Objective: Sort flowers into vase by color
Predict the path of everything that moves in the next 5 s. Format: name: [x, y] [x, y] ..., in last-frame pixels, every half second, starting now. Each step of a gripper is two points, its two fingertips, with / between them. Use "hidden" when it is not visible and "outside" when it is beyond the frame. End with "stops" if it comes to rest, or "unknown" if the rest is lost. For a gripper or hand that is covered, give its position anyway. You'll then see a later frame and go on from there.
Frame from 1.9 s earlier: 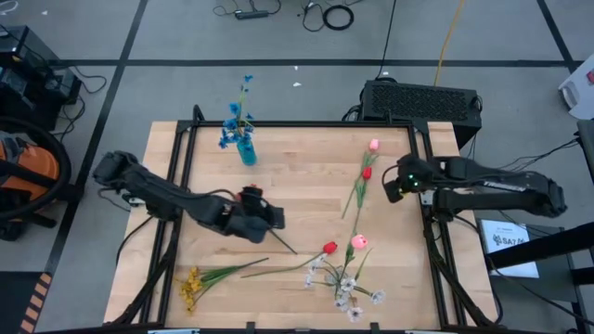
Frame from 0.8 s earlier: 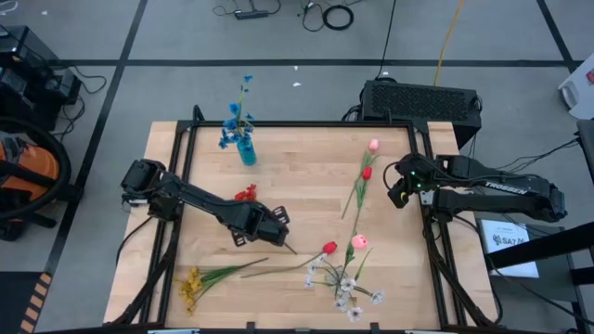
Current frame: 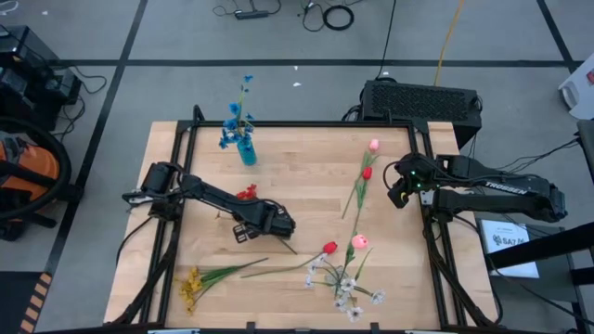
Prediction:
red flower bunch: [253, 212] [253, 212] [225, 190] [196, 146] [172, 111] [181, 116] [208, 138] [203, 144] [190, 145] [187, 138] [192, 127]
yellow flower bunch: [206, 283] [206, 283] [196, 286] stops
robot's left gripper: [260, 227]/[270, 223] [257, 225]/[259, 224] [234, 210]/[234, 210] [209, 159]/[209, 158] [175, 124]/[176, 124] [192, 136]/[192, 136] [222, 154]/[222, 155] [215, 154]/[216, 154] [209, 154]/[210, 154] [211, 144]/[212, 145] [211, 133]/[212, 133]
robot's right gripper: [394, 187]/[394, 187] [394, 187]/[394, 187] [394, 187]/[394, 187] [387, 183]/[387, 183] [377, 174]/[377, 174] [367, 174]/[367, 174] [365, 175]/[365, 175] [365, 176]/[365, 176] [360, 172]/[360, 172] stops

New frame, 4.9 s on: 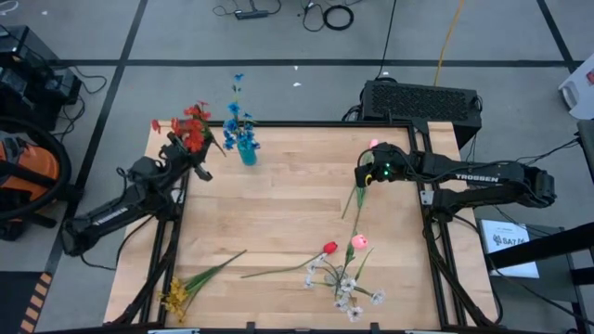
red flower bunch: [191, 129] [196, 117] [204, 110] [217, 111] [225, 112] [226, 110] [223, 117] [220, 117] stops
robot's left gripper: [212, 136]/[212, 136] [214, 122]/[215, 122] [226, 117]/[226, 118] [233, 121]/[233, 122] [237, 127]/[238, 129] [235, 125]/[240, 132] [228, 123]/[234, 133] [217, 130]/[224, 139] [215, 147]/[221, 154] [226, 151]/[230, 158] [249, 170]/[253, 177]
robot's right gripper: [359, 171]/[359, 171] [359, 171]/[359, 171] [359, 171]/[359, 171] [359, 171]/[359, 171] [359, 171]/[359, 171] [359, 171]/[359, 171] [359, 171]/[359, 171] [359, 170]/[359, 170] [361, 167]/[361, 167] [363, 168]/[363, 168] [381, 184]/[384, 184]

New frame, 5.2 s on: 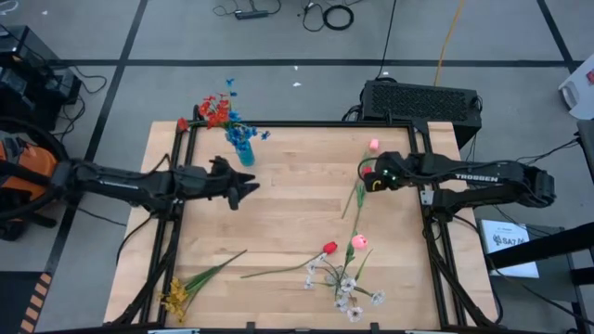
red tulip: [360, 199] [360, 199] [358, 199] [360, 200] [362, 196] [346, 175] [330, 153] [295, 138] [257, 145] [250, 143] [249, 141]
robot's left gripper: [256, 177]/[260, 185] [260, 178]/[263, 187] [259, 179]/[263, 188] [258, 180]/[263, 189] [258, 181]/[263, 189] [258, 178]/[262, 189] [251, 172]/[256, 184] [234, 170]/[239, 180] [232, 174]/[236, 184] [228, 175]/[232, 185] [227, 175]/[232, 186]
robot's right gripper: [376, 184]/[381, 184] [367, 195]/[374, 193] [361, 196]/[368, 196] [358, 194]/[365, 193] [364, 189]/[364, 189] [364, 153]/[364, 153] [335, 138]/[335, 138] [296, 134]/[296, 134] [252, 143]/[252, 143] [248, 137]/[248, 137] [248, 139]/[248, 139]

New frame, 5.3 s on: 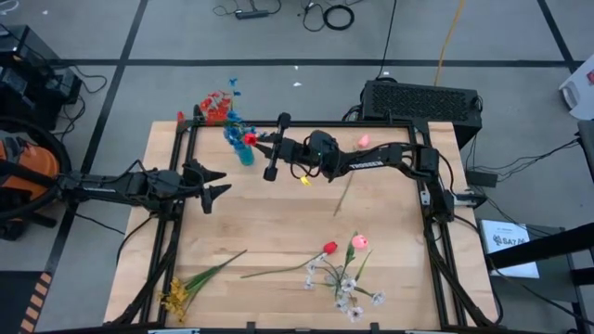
robot's left gripper: [227, 175]/[232, 186] [227, 175]/[232, 186] [226, 174]/[231, 184] [226, 173]/[231, 184] [226, 173]/[231, 184] [226, 173]/[231, 184] [226, 173]/[231, 184] [227, 172]/[232, 183] [228, 171]/[232, 182] [232, 171]/[236, 181] [257, 201]/[261, 208]
robot's right gripper: [247, 138]/[247, 138] [247, 139]/[247, 139] [244, 139]/[244, 139] [242, 147]/[242, 147] [245, 137]/[245, 137] [241, 138]/[244, 131] [251, 134]/[255, 124] [314, 125]/[320, 119] [352, 156]/[360, 153] [363, 178]/[370, 176] [374, 174]/[381, 173]

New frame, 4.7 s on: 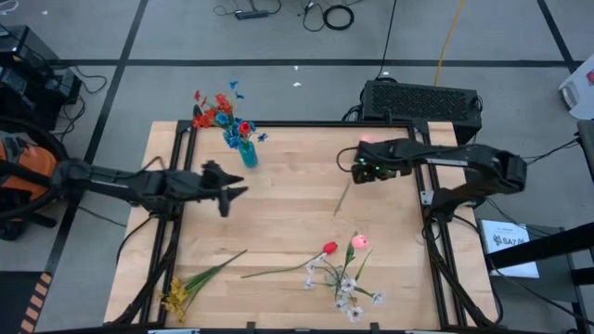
yellow flower bunch: [192, 288] [192, 288] [192, 288] [192, 288] [193, 287] [207, 277] [249, 235] [281, 206] [297, 194] [301, 189] [301, 188]
robot's left gripper: [245, 179]/[249, 188] [253, 221]/[256, 226] [229, 254]/[232, 259] [213, 269]/[217, 275] [204, 269]/[211, 278] [221, 267]/[221, 267] [260, 220]/[261, 221] [294, 188]/[295, 188] [311, 169]/[312, 169] stops
robot's right gripper: [370, 177]/[378, 176] [374, 176]/[381, 173] [374, 176]/[380, 173] [372, 175]/[379, 172] [371, 175]/[377, 171] [369, 173]/[374, 168] [363, 154]/[365, 145] [348, 153]/[346, 144] [329, 160]/[326, 155] [313, 157]/[309, 154] [310, 154]/[310, 153]

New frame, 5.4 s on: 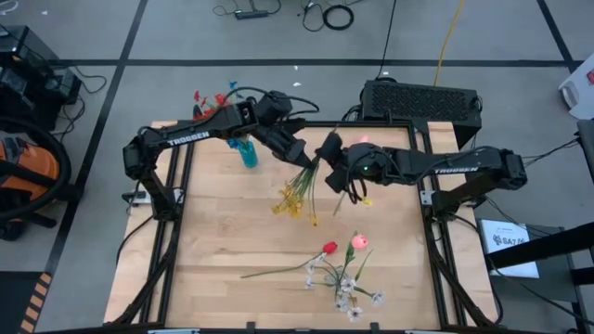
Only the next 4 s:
yellow flower bunch: [301, 186] [347, 148] [385, 132] [387, 153] [399, 193] [411, 233] [392, 243] [373, 254] [357, 263]
robot's left gripper: [309, 166]/[313, 167] [284, 126]/[288, 131] [279, 156]/[285, 165] [271, 180]/[276, 187] [260, 182]/[264, 189] [260, 185]/[264, 192] [261, 187]/[264, 194] stops
robot's right gripper: [316, 151]/[316, 151] [372, 141]/[372, 141] [405, 155]/[405, 154] [379, 187]/[379, 187] [383, 222]/[383, 222] [384, 259]/[384, 259] [368, 280]/[368, 280] [355, 278]/[355, 278] [339, 270]/[340, 270]

